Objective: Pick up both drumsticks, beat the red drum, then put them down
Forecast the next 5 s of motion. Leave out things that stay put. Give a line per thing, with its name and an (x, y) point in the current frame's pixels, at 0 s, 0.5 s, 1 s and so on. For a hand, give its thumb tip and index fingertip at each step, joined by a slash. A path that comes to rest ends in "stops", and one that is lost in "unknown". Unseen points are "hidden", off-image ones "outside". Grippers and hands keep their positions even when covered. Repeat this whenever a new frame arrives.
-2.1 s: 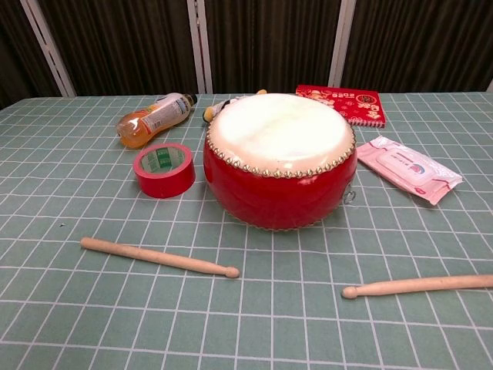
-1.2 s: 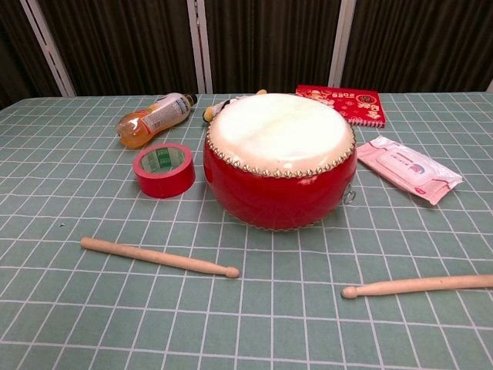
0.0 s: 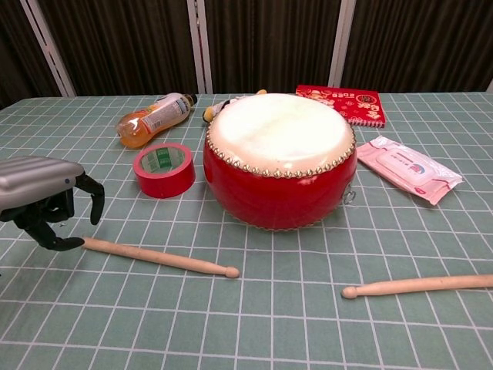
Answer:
wooden drumstick: (159, 257) (159, 257) (151, 252) (114, 207) (53, 146) (19, 120) (16, 126) (19, 126) (20, 126) (18, 126) (28, 111)
wooden drumstick: (431, 284) (431, 284) (431, 284) (431, 284) (431, 284) (431, 284) (431, 284) (431, 284) (433, 284) (428, 272) (475, 157)
left robot hand: (82, 241)/(95, 223) (105, 256)/(114, 238) (103, 254)/(106, 239) (65, 212)/(64, 196) outside outside outside outside outside outside outside
right robot hand: outside outside outside outside outside (491, 289)/(491, 256) (488, 291)/(475, 263) (483, 295)/(471, 270) (478, 290)/(479, 275) (483, 281)/(483, 265) outside

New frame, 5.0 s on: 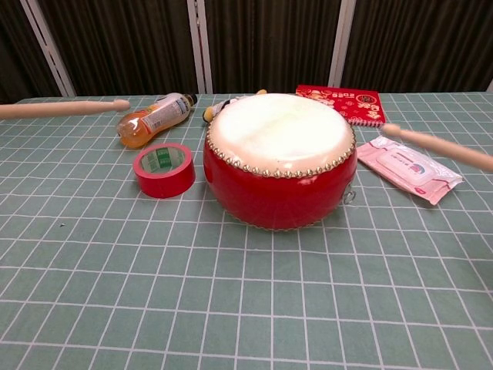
wooden drumstick: (28, 111) (102, 39) hidden (179, 82) hidden hidden (12, 2) hidden (15, 4) (56, 4) (141, 17)
wooden drumstick: (475, 157) (488, 116) (490, 117) (491, 124) (489, 113) (480, 84) (447, 49) (420, 58) (428, 112) (452, 87) (478, 70)
left robot hand: outside (42, 53)/(35, 32) (137, 10)/(133, 5) (134, 92)/(133, 76) (80, 80)/(79, 70) (31, 2)/(26, 0) outside outside outside outside (98, 34)/(93, 12)
right robot hand: outside outside outside outside outside outside outside (465, 75)/(469, 55) (464, 124)/(465, 107) (485, 105)/(488, 88) outside

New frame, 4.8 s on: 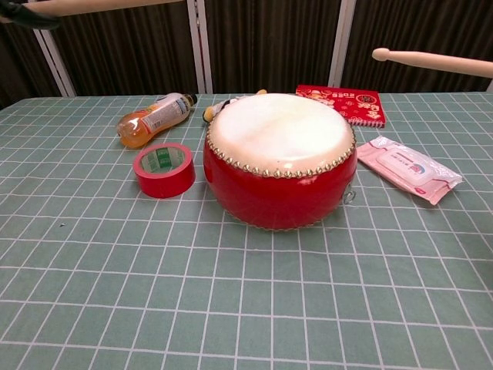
wooden drumstick: (100, 2) (203, 40) (178, 87) (124, 51) (54, 9) (13, 2) (13, 2) (22, 14) (39, 78) (73, 161) (112, 205)
wooden drumstick: (473, 67) (485, 74) (489, 75) (483, 78) (449, 73) (409, 84) (403, 114) (423, 100) (469, 120) (487, 229) (489, 244)
left robot hand: (59, 25)/(52, 2) (157, 49)/(155, 27) (134, 88)/(140, 69) (74, 59)/(74, 39) outside outside outside outside outside (11, 174)/(12, 155) (54, 210)/(64, 191)
right robot hand: outside outside outside outside outside (438, 107)/(442, 89) (448, 125)/(450, 108) (462, 106)/(467, 88) outside outside outside

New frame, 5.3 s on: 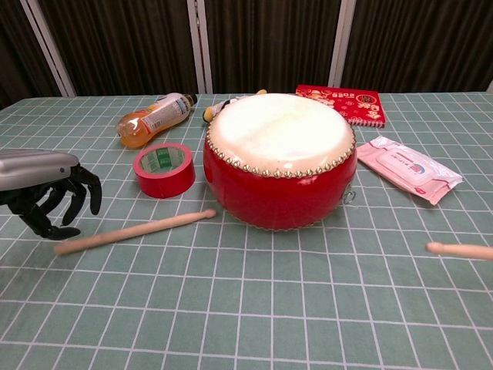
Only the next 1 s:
wooden drumstick: (490, 253) (484, 271) (483, 270)
left robot hand: (79, 231)/(95, 213) (35, 237)/(79, 177) outside

